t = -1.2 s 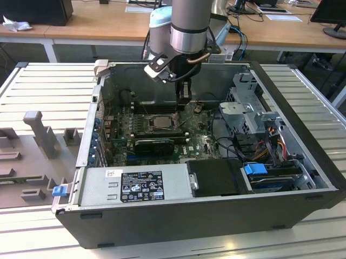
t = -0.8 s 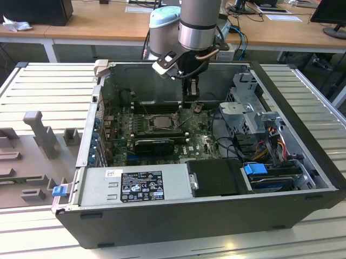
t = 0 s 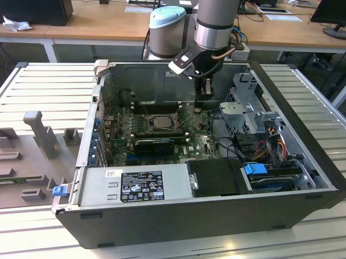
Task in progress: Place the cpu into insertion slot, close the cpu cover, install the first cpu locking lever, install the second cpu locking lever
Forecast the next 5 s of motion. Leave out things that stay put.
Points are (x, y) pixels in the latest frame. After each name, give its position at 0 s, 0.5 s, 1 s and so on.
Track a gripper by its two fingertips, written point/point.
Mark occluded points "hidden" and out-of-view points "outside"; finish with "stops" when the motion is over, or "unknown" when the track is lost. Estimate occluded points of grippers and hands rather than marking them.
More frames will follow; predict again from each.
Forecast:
metal CPU cover: (184, 115) (180, 115) (176, 116) (172, 116) (168, 117) (165, 118) (165, 119) (164, 121) stops
gripper: (197, 107)/(197, 107) (199, 110)/(199, 110) (194, 111)/(194, 111) (188, 111)/(188, 111) (180, 112)/(180, 111) (176, 115)/(176, 115) (167, 117)/(167, 117) (163, 117)/(163, 117) (163, 116)/(163, 116) (163, 115)/(163, 115) (163, 111)/(163, 111)

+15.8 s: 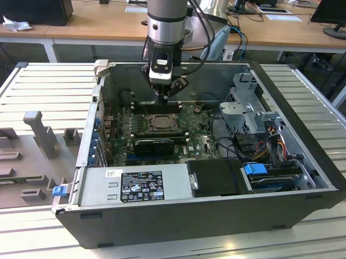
gripper: (163, 105)/(163, 105) (163, 105)/(163, 105) (163, 105)/(163, 105) (163, 105)/(163, 105) (163, 105)/(163, 105) (163, 105)/(163, 105) (163, 105)/(162, 105) (163, 105)/(162, 105) (162, 106)/(162, 106) (156, 106)/(156, 106) (144, 107)/(144, 107)

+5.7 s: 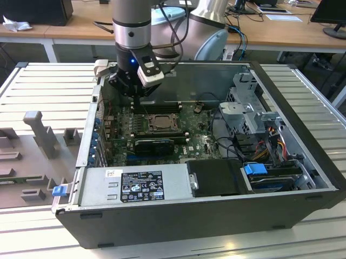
metal CPU locking lever: (143, 107) (143, 107) (143, 107) (147, 106) (150, 107) (152, 107) (155, 108) (157, 109) (159, 110) stops
gripper: (137, 108)/(137, 108) (135, 106)/(135, 106) (135, 103)/(135, 103) (140, 103)/(140, 103) (153, 103)/(153, 103) (156, 103)/(156, 103) (156, 105)/(156, 105) (158, 107)/(158, 107) (159, 106)/(159, 106) (161, 107)/(160, 107) (163, 107)/(163, 107)

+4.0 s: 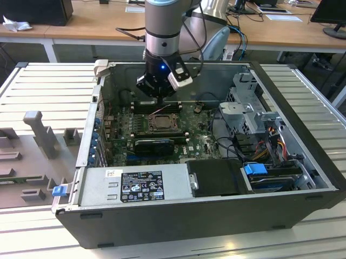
gripper: (159, 106)/(159, 106) (161, 107)/(160, 107) (163, 107)/(163, 107) (164, 108)/(164, 108) (165, 109)/(165, 109) (167, 111)/(166, 111) (167, 113)/(166, 113) (167, 114)/(166, 114) (167, 114)/(166, 114) (167, 112)/(166, 112) (167, 109)/(167, 109)

